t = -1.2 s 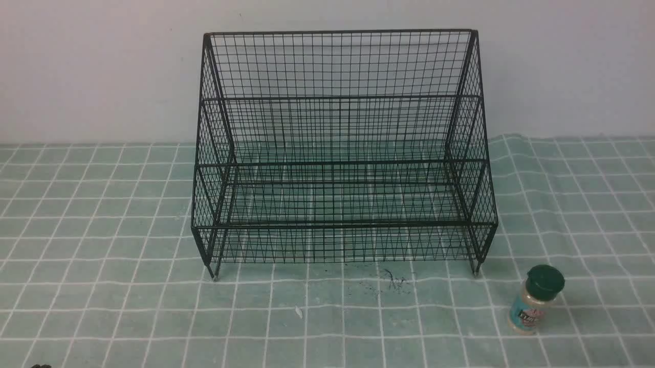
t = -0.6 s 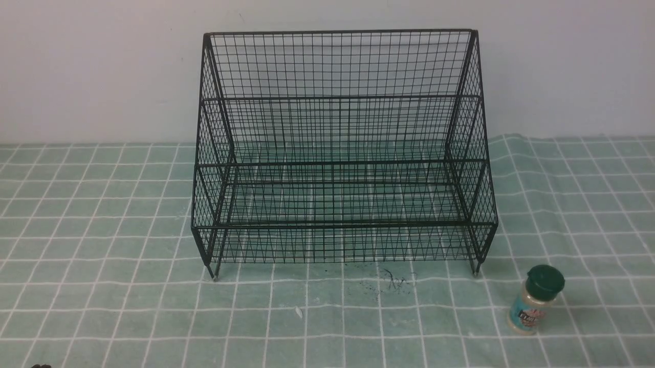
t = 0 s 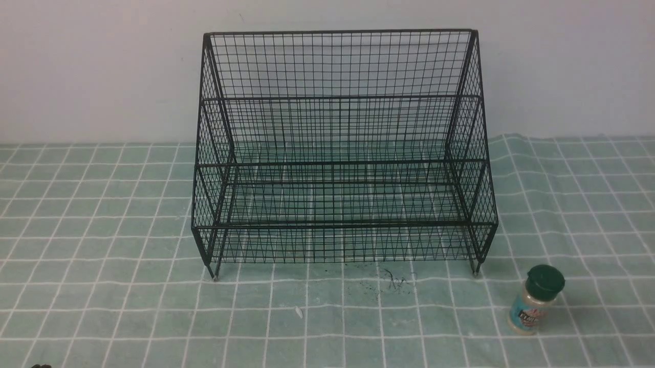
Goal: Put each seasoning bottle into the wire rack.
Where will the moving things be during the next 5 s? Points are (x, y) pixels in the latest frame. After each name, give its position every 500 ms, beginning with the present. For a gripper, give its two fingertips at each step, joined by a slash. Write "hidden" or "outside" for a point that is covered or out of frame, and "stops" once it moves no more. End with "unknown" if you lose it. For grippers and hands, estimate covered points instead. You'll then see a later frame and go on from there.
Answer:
green-capped seasoning bottle: (536, 298) (536, 298) (536, 298) (528, 284) (509, 248) (490, 213) (472, 196) (456, 209) stops
robot's right gripper: outside outside outside (534, 256)/(582, 248) (526, 293)/(555, 288) (539, 151)/(573, 146) (454, 181)/(481, 173) (438, 203)/(464, 195) (435, 191)/(477, 178) outside outside

